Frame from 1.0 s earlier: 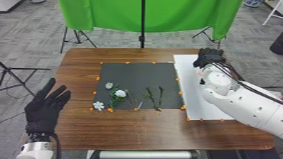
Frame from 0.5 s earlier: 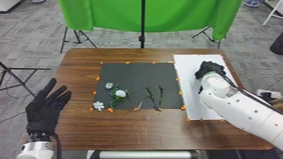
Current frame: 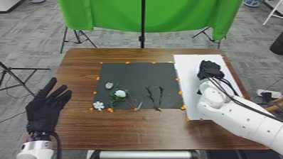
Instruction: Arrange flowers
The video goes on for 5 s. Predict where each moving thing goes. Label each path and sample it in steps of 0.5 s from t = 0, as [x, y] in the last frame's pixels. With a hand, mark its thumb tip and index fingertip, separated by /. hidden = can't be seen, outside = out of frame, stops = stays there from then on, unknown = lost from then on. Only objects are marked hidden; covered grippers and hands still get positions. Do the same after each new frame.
peach pink flower: hidden hidden [143, 86] [138, 92] stops
right robot hand: [202, 77]/[199, 76] [173, 76]/[170, 74] [143, 89]/[141, 85] [144, 92]/[141, 87] [171, 82]/[167, 78] [198, 71]/[193, 68] [212, 72]/[208, 69] [217, 77]/[214, 74] [209, 74]/[206, 71] [184, 76]/[181, 72] [159, 88]/[156, 85]

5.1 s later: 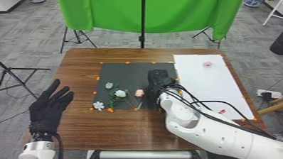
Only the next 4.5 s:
pale pink flower: [208, 64] [208, 64] [208, 64] hidden hidden hidden hidden hidden hidden [170, 95]
right robot hand: [154, 91]/[151, 87] [156, 85]/[152, 77] [171, 76]/[166, 67] [201, 64]/[196, 61] [205, 68]/[200, 66] [200, 67]/[196, 65] [192, 71]/[188, 68] [174, 89]/[171, 86] [169, 92]/[168, 88] [170, 75]/[176, 69]

